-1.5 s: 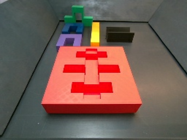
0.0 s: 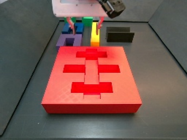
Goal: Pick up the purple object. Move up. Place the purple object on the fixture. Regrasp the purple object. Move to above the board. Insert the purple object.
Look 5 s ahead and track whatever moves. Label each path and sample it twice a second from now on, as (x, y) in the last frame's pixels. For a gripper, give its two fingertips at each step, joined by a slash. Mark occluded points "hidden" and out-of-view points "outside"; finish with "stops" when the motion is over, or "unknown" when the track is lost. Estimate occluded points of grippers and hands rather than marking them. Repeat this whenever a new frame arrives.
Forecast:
purple U-shaped block: (70, 42) (70, 42) (70, 42) (70, 42) (70, 42) (72, 41) (72, 41) (72, 41) (72, 33) (78, 23) (90, 13)
gripper: (96, 34)/(75, 34) (92, 40)/(72, 40) (90, 46)/(70, 45) (88, 49)/(69, 48) (85, 49)/(73, 48) (83, 48)/(74, 48) (82, 48)/(74, 48) (83, 47)/(75, 47) (83, 37)/(74, 37) (91, 29)/(82, 29) (106, 12)/(96, 12)

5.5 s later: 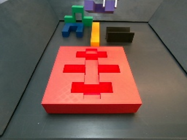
purple U-shaped block: (99, 6) (107, 5) (110, 10) (114, 15) (117, 20) (120, 24) (122, 27) (123, 30) stops
gripper: (115, 7)/(105, 7) (122, 5)/(111, 5) (125, 9)/(115, 9) (128, 13)/(118, 13) (131, 17)/(122, 18) (133, 22)/(124, 22) (135, 24)/(126, 24) (136, 27)/(128, 27) (144, 25)/(124, 26) (145, 25)/(126, 25) (146, 26)/(127, 26)

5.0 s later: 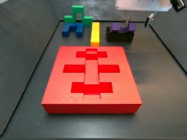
gripper: (146, 26)/(127, 26) (144, 25)/(126, 25) (143, 23)/(124, 24) (144, 24)/(124, 25) (144, 26)/(125, 28) (142, 27)/(124, 30) (141, 29)/(123, 31) (141, 29)/(123, 31) (144, 27)/(125, 29) (139, 27)/(131, 28) (139, 27)/(131, 27)

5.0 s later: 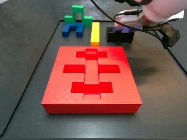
purple U-shaped block: (126, 29) (126, 28) hidden hidden hidden hidden hidden hidden hidden (82, 20) (84, 46)
gripper: (139, 27)/(131, 27) (139, 26)/(131, 27) (140, 26)/(132, 27) outside outside outside outside outside outside outside (111, 32)/(91, 35)

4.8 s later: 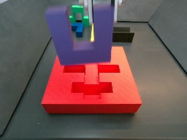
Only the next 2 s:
purple U-shaped block: (82, 36) (86, 61) (87, 67) (88, 72) (89, 76)
gripper: (113, 20)/(91, 22) (112, 46)/(92, 49) (116, 59)/(98, 61) (115, 65)/(98, 66) (114, 67)/(96, 68)

